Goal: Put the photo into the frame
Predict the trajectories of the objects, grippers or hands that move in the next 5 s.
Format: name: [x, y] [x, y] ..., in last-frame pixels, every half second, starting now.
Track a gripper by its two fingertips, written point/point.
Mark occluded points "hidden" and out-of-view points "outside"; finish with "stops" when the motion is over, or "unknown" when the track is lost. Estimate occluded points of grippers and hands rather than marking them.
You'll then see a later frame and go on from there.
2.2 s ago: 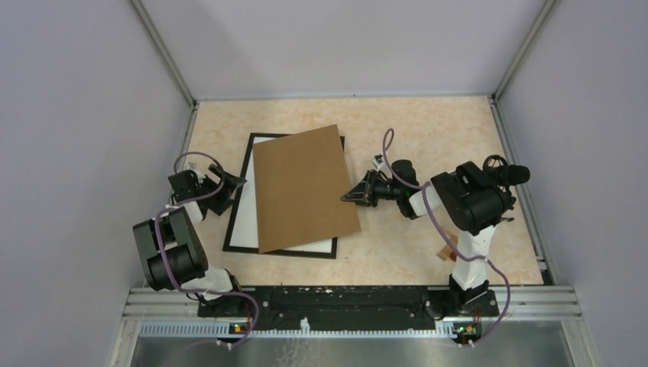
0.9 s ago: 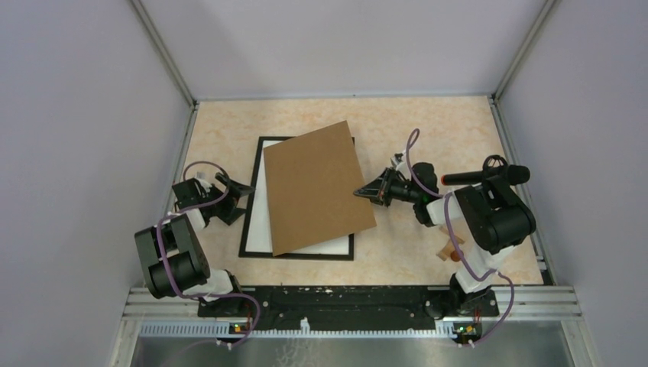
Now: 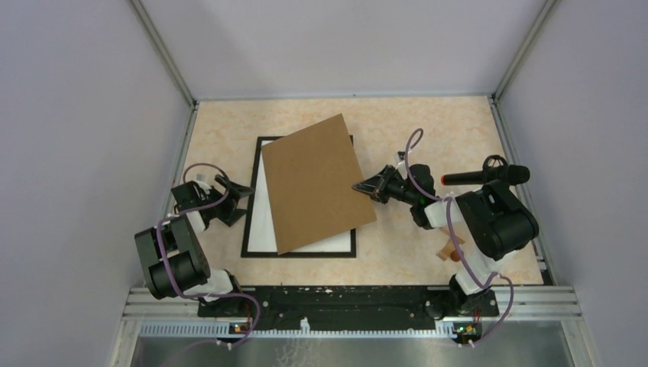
brown backing board: [315, 183] [318, 185] [313, 184] [308, 185] [304, 185] [298, 179] [297, 181] stops
black picture frame: [303, 196] [305, 196] [306, 193] [307, 191] [305, 189] [299, 183] stops
white photo sheet: [303, 196] [305, 196] [306, 193] [307, 191] [305, 189] [299, 183] [297, 182] [300, 183] hidden hidden hidden
robot's right gripper: [353, 185]/[353, 185] [357, 185]/[357, 185] [350, 186]/[350, 186] [342, 190]/[342, 190] [342, 190]/[342, 190] [336, 180]/[337, 181] [326, 184]/[344, 184] [329, 196]/[354, 191] [336, 182]/[360, 180] [340, 192]/[359, 191] [342, 193]/[357, 193]

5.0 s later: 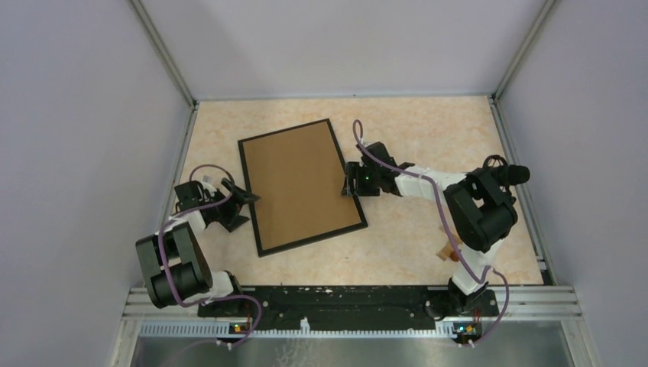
brown backing board: [299, 185] [296, 183] [294, 181] [292, 179] [292, 180] [292, 181] [297, 181] [320, 177] [320, 177] [320, 177] [321, 184]
black picture frame: [299, 185] [297, 184] [295, 183] [293, 181] [292, 181] [292, 181] [297, 181] [320, 177] [320, 177] [320, 177] [321, 184]
robot's left gripper: [249, 217]/[259, 198] [249, 217]/[259, 197] [248, 214]/[258, 195] [246, 213]/[256, 194] [245, 212]/[256, 193] [245, 213]/[256, 193] [250, 215]/[263, 196] [267, 210]/[290, 199] [250, 138]/[272, 126] [263, 127]/[282, 118] [259, 148]/[274, 134]
robot's right gripper: [342, 193]/[357, 193] [341, 191]/[354, 190] [338, 189]/[345, 189] [336, 184]/[342, 183] [336, 188]/[342, 186] [335, 194]/[344, 191] [338, 182]/[362, 179] [348, 176]/[375, 175] [361, 204]/[387, 210] [361, 200]/[385, 210] [359, 184]/[382, 195]

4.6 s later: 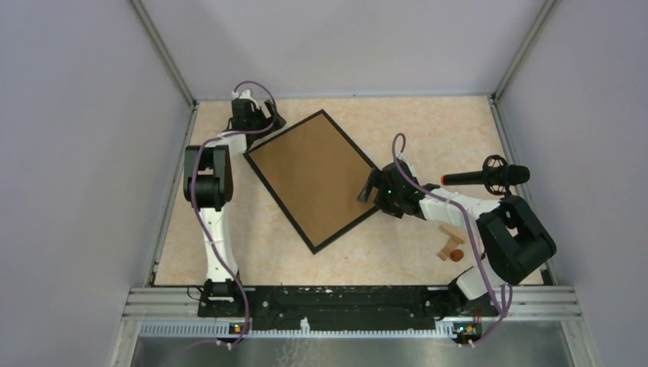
brown backing board: [320, 177] [322, 187] [323, 196] [325, 205] [324, 205] [321, 210] [313, 214] [321, 212] [329, 211] stops
black picture frame: [320, 177] [322, 187] [323, 196] [325, 205] [324, 205] [321, 210] [313, 214] [321, 212] [329, 211] stops
robot's left gripper: [265, 131]/[284, 122] [257, 162]/[273, 147] [249, 202]/[273, 190] [251, 217]/[276, 207] [256, 222]/[281, 211] [278, 216]/[302, 205] [254, 212]/[281, 202] [230, 235]/[251, 215] [259, 218]/[279, 202] [259, 240]/[284, 226] [265, 260]/[290, 245]
robot's right gripper: [359, 197]/[383, 208] [365, 178]/[389, 188] [369, 178]/[394, 183] [368, 179]/[393, 183] [366, 179]/[392, 183] [359, 179]/[381, 182] [355, 180]/[376, 184] [355, 180]/[376, 184] [365, 170]/[388, 175] stops

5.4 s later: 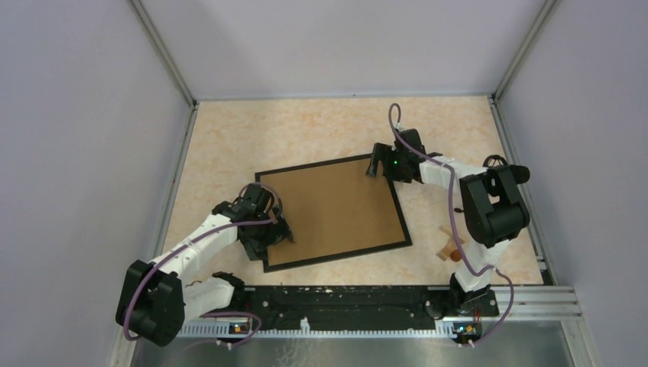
brown backing board: [329, 211] [330, 210] [330, 210] [329, 211] [327, 212] [322, 214] [316, 216] stops
black picture frame: [329, 211] [330, 210] [330, 210] [329, 211] [327, 212] [322, 214] [316, 216] stops
robot's left gripper: [269, 257]/[293, 241] [270, 257]/[294, 243] [275, 252]/[303, 245] [265, 201]/[292, 191] [249, 208]/[269, 195] [245, 204]/[267, 192] [326, 203]/[339, 200] [339, 225]/[344, 222] stops
robot's right gripper: [366, 174]/[390, 179] [367, 174]/[389, 178] [366, 173]/[389, 178] [367, 174]/[389, 178] [374, 194]/[394, 195] [371, 214]/[393, 214] [391, 233]/[399, 234] [387, 232]/[393, 233] [384, 232]/[390, 233] [380, 233]/[387, 234] [388, 196]/[396, 197]

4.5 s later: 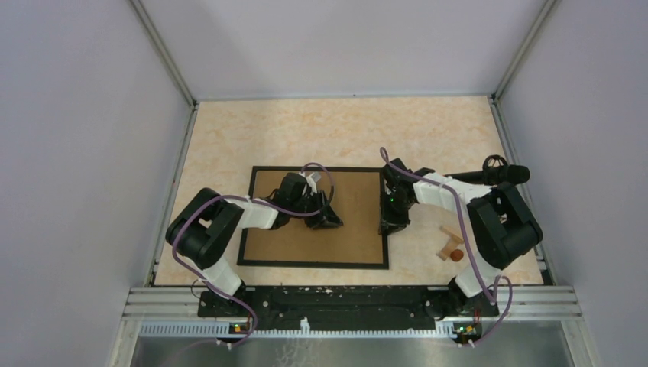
brown backing board: [316, 216] [316, 216] [316, 216] [316, 216] [316, 216] [316, 216] [316, 216] [316, 216] [319, 206] [322, 193] [324, 192]
black picture frame: [316, 216] [316, 216] [316, 216] [316, 216] [316, 216] [316, 216] [316, 216] [316, 216] [319, 206] [322, 193] [324, 192]
robot's left gripper: [338, 226]/[342, 224] [336, 226]/[341, 224] [336, 226]/[341, 224] [336, 226]/[341, 224] [336, 225]/[341, 224] [332, 225]/[338, 223] [311, 225]/[330, 222] [303, 267]/[322, 251] [308, 267]/[325, 247] [277, 218]/[296, 203] [270, 190]/[292, 178]
robot's right gripper: [379, 233]/[386, 234] [388, 196]/[396, 197] [386, 195]/[391, 196] [381, 193]/[387, 194] [381, 195]/[387, 195] [379, 196]/[389, 193] [363, 190]/[382, 184] [345, 150]/[366, 147] [342, 165]/[358, 163] [365, 184]/[378, 185] [363, 210]/[380, 212]

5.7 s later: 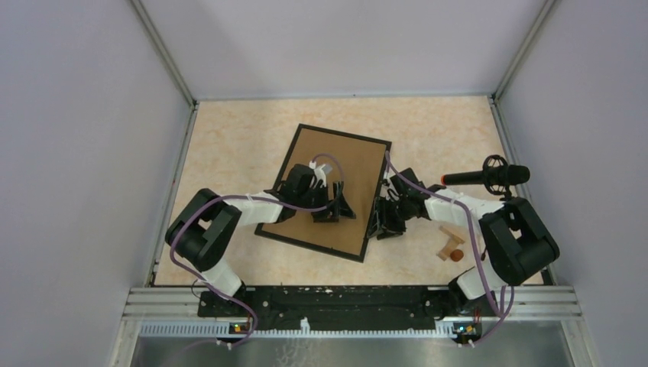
robot's right gripper: [368, 235]/[376, 237] [364, 237]/[370, 239] [363, 238]/[368, 239] [362, 238]/[367, 239] [361, 238]/[365, 239] [357, 240]/[362, 241] [358, 221]/[368, 224] [375, 198]/[380, 199] [372, 201]/[376, 202] [370, 197]/[374, 199] [368, 198]/[373, 199]

